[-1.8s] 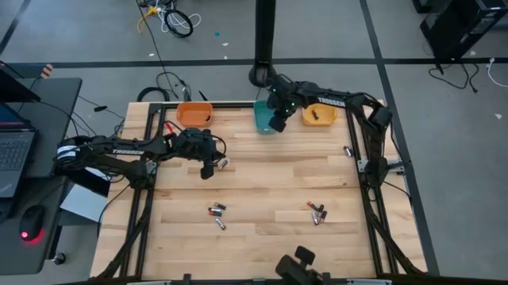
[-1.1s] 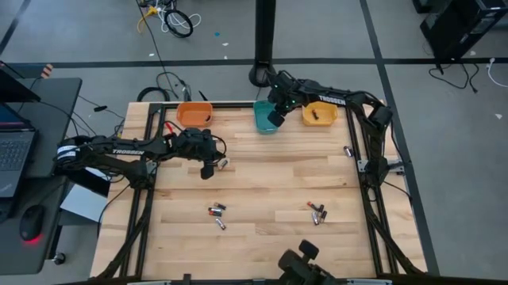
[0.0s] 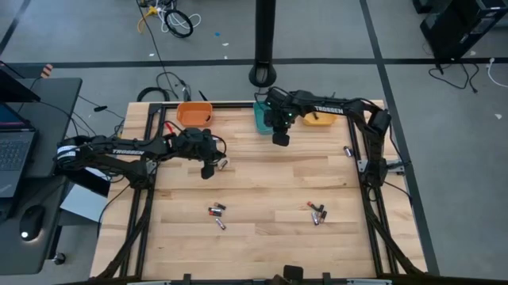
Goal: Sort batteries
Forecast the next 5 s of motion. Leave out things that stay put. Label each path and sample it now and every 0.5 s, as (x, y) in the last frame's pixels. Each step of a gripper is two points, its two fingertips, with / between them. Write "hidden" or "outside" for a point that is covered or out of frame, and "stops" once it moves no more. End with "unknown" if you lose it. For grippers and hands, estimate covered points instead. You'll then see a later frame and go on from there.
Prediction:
robot's left gripper: (226, 156)/(226, 156) (226, 156)/(226, 156) (226, 156)/(226, 156) (226, 156)/(226, 157) (226, 157)/(226, 157) (226, 157)/(226, 157) (226, 157)/(226, 157) (225, 160)/(225, 160) (220, 178)/(220, 178) (217, 193)/(217, 193) (215, 209)/(215, 209)
robot's right gripper: (274, 134)/(274, 134) (270, 130)/(270, 130) (268, 125)/(268, 124) (269, 124)/(269, 123) (267, 128)/(268, 126) (270, 134)/(271, 129) (269, 137)/(270, 131) (268, 137)/(268, 136) (268, 154)/(268, 154) (268, 164)/(268, 164) (266, 171)/(266, 171)

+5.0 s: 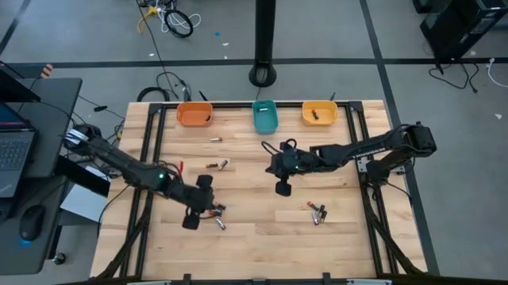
robot's left gripper: (215, 209)/(215, 209) (218, 228)/(217, 231) (223, 221)/(219, 228) (222, 222)/(220, 226) (235, 198)/(235, 200) (253, 133)/(253, 135) (263, 112)/(263, 113) (259, 112)/(260, 113) (258, 112)/(258, 113) (256, 114)/(256, 115) (253, 113)/(254, 116)
robot's right gripper: (266, 171)/(266, 171) (266, 177)/(266, 176) (266, 179)/(267, 178) (267, 179)/(267, 178) (280, 173)/(280, 172) (284, 162)/(284, 162) (285, 157)/(286, 157) stops

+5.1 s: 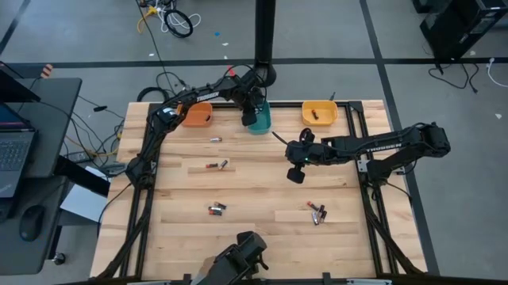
silver battery: hidden hidden hidden (348, 151) hidden (348, 151) (348, 151) (348, 151) (348, 151) (348, 151) (342, 142)
robot's left gripper: (253, 112)/(254, 115) (256, 109)/(256, 113) (264, 107)/(264, 107) (254, 114)/(254, 114) (233, 141)/(233, 141) (230, 147)/(230, 147) stops
robot's right gripper: (286, 157)/(286, 156) (287, 157)/(288, 156) (294, 160)/(294, 160) (293, 169)/(293, 169) (313, 165)/(313, 165) (326, 149)/(328, 148) (336, 145)/(341, 142) (342, 148)/(347, 145) (342, 151)/(347, 148) (340, 154)/(344, 152) (320, 161)/(322, 159)

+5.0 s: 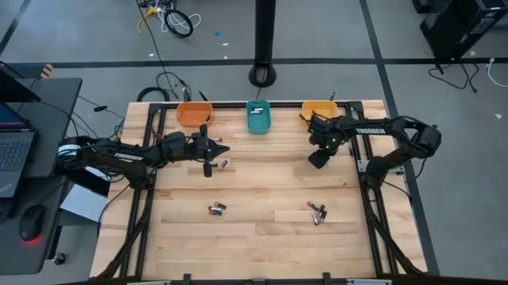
silver battery: (342, 142) hidden hidden hidden hidden hidden hidden hidden (259, 116) stops
robot's right gripper: (320, 161)/(322, 159) (285, 144)/(286, 142) (257, 121)/(258, 119) (258, 118)/(259, 116) (259, 117)/(260, 115) (257, 116)/(258, 114) (256, 117)/(258, 113) (264, 111)/(264, 111) (306, 139)/(306, 138) (335, 150)/(337, 149) (350, 151)/(350, 151)

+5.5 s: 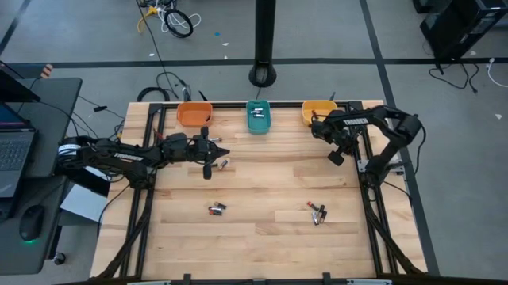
black and copper battery: (350, 152) (350, 152) (345, 153) (334, 153) hidden hidden (280, 151) (270, 159) (264, 164) (264, 164) (256, 155)
robot's left gripper: (230, 152)/(230, 152) (230, 152)/(230, 152) (230, 152)/(230, 152) (230, 152)/(230, 152) (230, 152)/(230, 152) (231, 151)/(231, 151) (242, 155)/(241, 160) (259, 155)/(257, 169) (266, 160)/(264, 172) (267, 166)/(266, 169) (262, 158)/(261, 161)
robot's right gripper: (354, 152)/(354, 152) (352, 154)/(353, 153) (342, 152)/(343, 152) (331, 153)/(335, 151) (326, 158)/(331, 155) (323, 159)/(324, 157) (271, 155)/(272, 153) (261, 165)/(262, 162) (261, 165)/(261, 162) (261, 167)/(261, 164) (261, 161)/(263, 154)

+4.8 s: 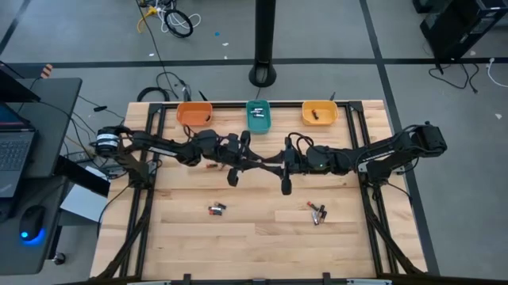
black and copper battery: (264, 164) (245, 142) hidden hidden hidden hidden hidden hidden hidden (199, 122) (199, 122)
robot's left gripper: (265, 163)/(265, 165) (247, 140)/(247, 143) (207, 114)/(208, 117) (194, 110)/(196, 112) (197, 115)/(199, 117) (197, 113)/(201, 117) (211, 102)/(211, 102) (220, 126)/(220, 126) (224, 142)/(224, 142) (225, 147)/(225, 147) (225, 147)/(225, 147)
robot's right gripper: (261, 166)/(262, 161) (266, 157)/(268, 149) (270, 157)/(272, 152) (274, 160)/(275, 155) (274, 160)/(275, 156) (274, 160)/(276, 156) (291, 174)/(291, 172) (308, 199)/(309, 197) (312, 209)/(315, 204) (311, 208)/(314, 203) (308, 201)/(308, 199)

